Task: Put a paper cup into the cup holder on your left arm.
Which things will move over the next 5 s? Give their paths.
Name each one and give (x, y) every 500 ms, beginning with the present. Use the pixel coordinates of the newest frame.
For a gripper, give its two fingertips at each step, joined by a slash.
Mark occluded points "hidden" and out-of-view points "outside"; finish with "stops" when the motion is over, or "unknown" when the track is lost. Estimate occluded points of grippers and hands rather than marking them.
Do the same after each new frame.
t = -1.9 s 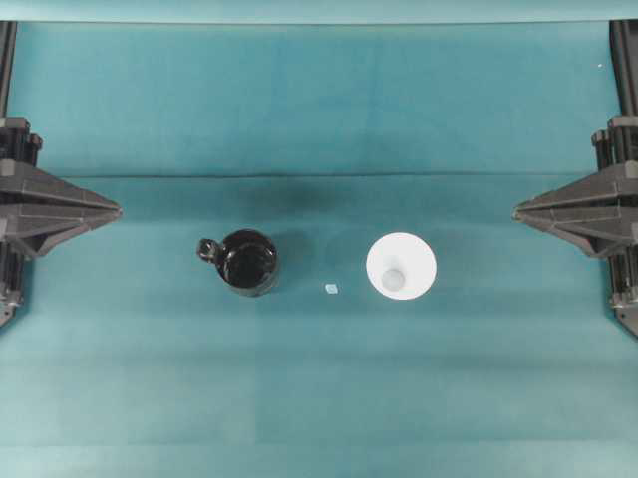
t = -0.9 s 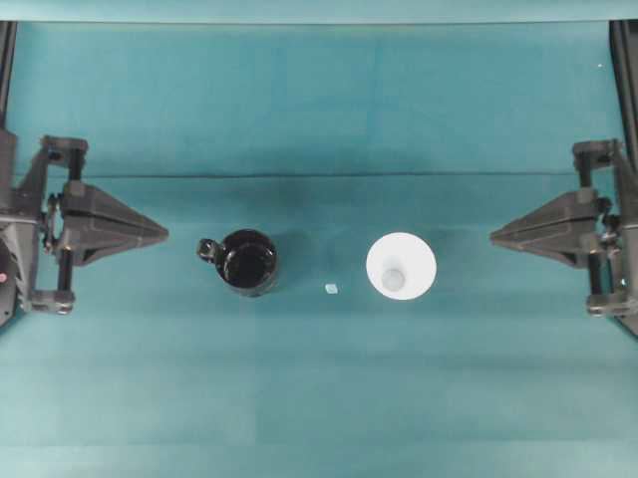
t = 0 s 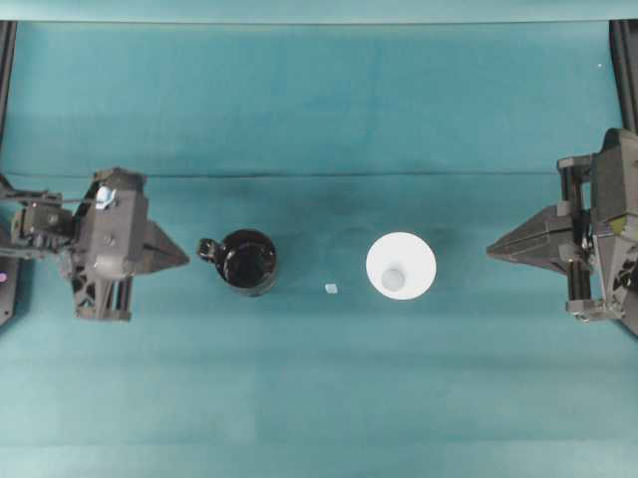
black cup holder with handle: (245, 262) (245, 262) (245, 262) (245, 262) (245, 262) (249, 259) (259, 255) (271, 252) (290, 253) (309, 255) (321, 259)
robot's left gripper: (188, 260)/(188, 262) (187, 245)/(187, 256) (198, 225)/(194, 288) (213, 224)/(210, 286) (216, 218)/(215, 278) (224, 220)/(221, 272) (221, 238)/(219, 257) (239, 231)/(238, 251) (271, 245)/(269, 266) (291, 240)/(291, 260) (292, 239)/(291, 259)

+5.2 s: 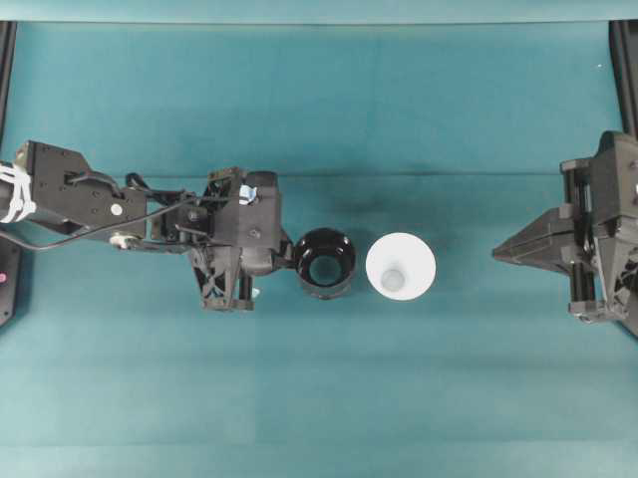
robot's left gripper: (293, 243)/(292, 262) (294, 244)/(293, 263) (294, 245)/(293, 264) (295, 245)/(295, 265) (295, 247)/(294, 266) (296, 247)/(295, 266) (298, 243)/(296, 271) (298, 231)/(294, 282) (282, 223)/(278, 284) (272, 224)/(268, 285) (264, 226)/(260, 287)
robot's right gripper: (500, 254)/(500, 254) (500, 253)/(500, 253) (500, 253)/(500, 253) (500, 253)/(500, 253) (500, 254)/(500, 254) (499, 252)/(499, 252) (499, 252)/(499, 252) (499, 253)/(499, 253) (475, 248)/(478, 220) (410, 264)/(420, 200) (395, 263)/(407, 205)

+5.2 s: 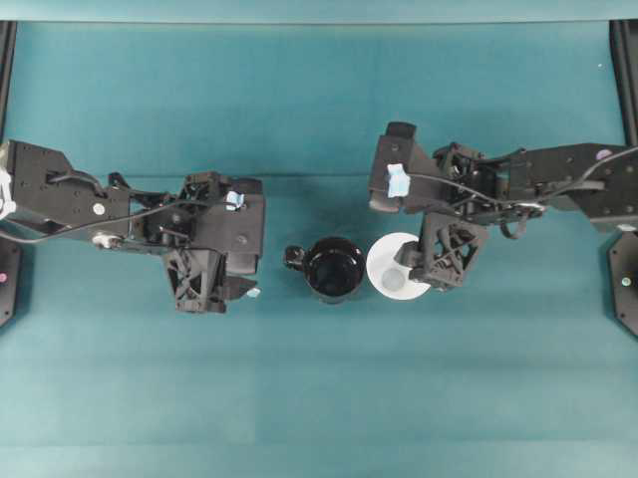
white paper cup: (401, 266) (403, 269) (413, 273) (383, 260) (353, 247) (338, 252) (338, 263) (340, 265) (339, 265) (336, 266) (334, 267)
robot's right gripper: (396, 262)/(408, 206) (404, 248)/(406, 235) (411, 244)/(411, 244) (388, 217)/(388, 216) (347, 206)/(347, 205) (341, 224)/(341, 223) (338, 234)/(338, 233) (341, 233)/(341, 233) (334, 232)/(334, 230) (335, 240)/(339, 223) (333, 250)/(341, 215)

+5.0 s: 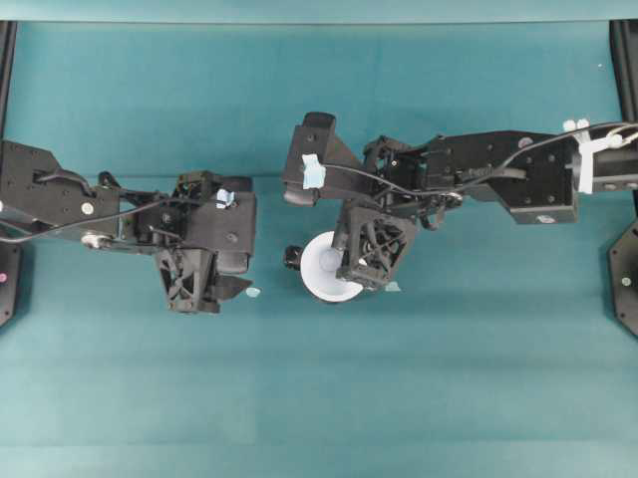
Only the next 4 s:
robot's right gripper: (333, 250)/(341, 215) (329, 252)/(343, 195) (334, 246)/(348, 186) (370, 247)/(382, 185) (383, 262)/(384, 194) (405, 266)/(405, 198) (412, 266)/(412, 198) (411, 266)/(411, 198) unknown

